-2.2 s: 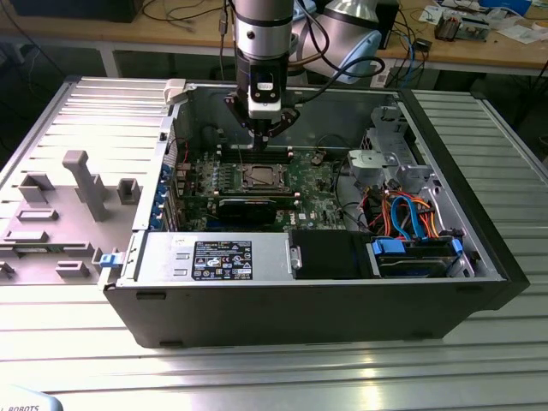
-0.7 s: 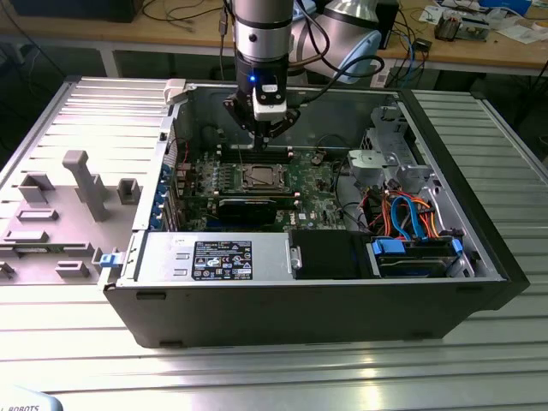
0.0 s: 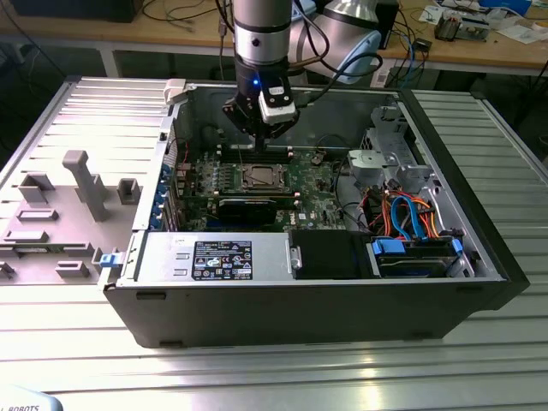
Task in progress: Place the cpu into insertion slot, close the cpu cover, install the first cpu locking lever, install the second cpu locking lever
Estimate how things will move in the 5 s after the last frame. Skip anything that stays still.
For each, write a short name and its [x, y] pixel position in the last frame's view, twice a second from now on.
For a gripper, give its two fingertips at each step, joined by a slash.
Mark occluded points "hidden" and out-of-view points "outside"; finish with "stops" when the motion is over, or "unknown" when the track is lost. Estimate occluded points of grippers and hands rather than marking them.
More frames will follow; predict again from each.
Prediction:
gripper: [261, 152]/[260, 152] [261, 152]/[260, 152] [260, 153]/[260, 153] [260, 153]/[260, 153] [260, 153]/[260, 153] [258, 153]/[258, 153] [250, 153]/[249, 153] [244, 153]/[244, 153] [237, 153]/[237, 153] [230, 152]/[229, 152] [229, 149]/[229, 149]

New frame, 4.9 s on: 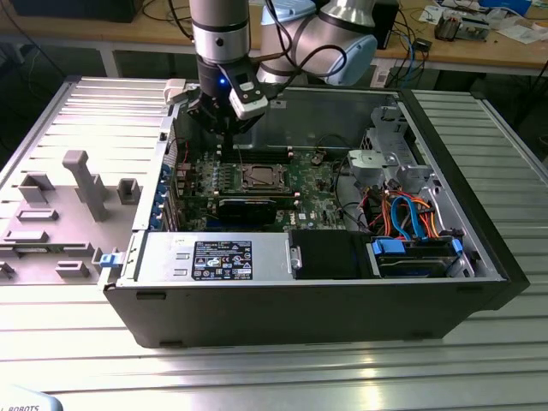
metal cpu locking lever: [239, 150] [239, 150] [240, 150] [240, 150] [241, 150] [244, 151] [248, 152] [252, 154] [255, 155] stops
gripper: [229, 149]/[229, 149] [229, 147]/[229, 147] [230, 145]/[229, 145] [234, 144]/[233, 144] [235, 144]/[234, 144] [235, 144]/[235, 144] [236, 144]/[236, 144] [237, 145]/[237, 145] [239, 145]/[239, 145] [243, 145]/[242, 145] [244, 145]/[244, 145]

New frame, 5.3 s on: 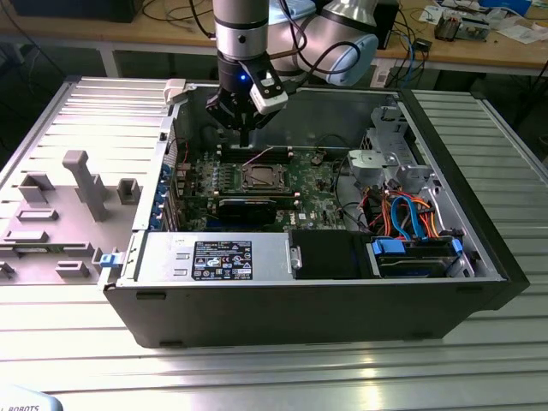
gripper: [245, 145]/[244, 145] [245, 145]/[244, 145] [245, 145]/[245, 145] [248, 145]/[247, 145] [250, 147]/[249, 147] [250, 148]/[249, 148] [250, 148]/[249, 148] [250, 148]/[249, 148] [252, 148]/[252, 148] [255, 149]/[255, 149] [261, 152]/[260, 152]

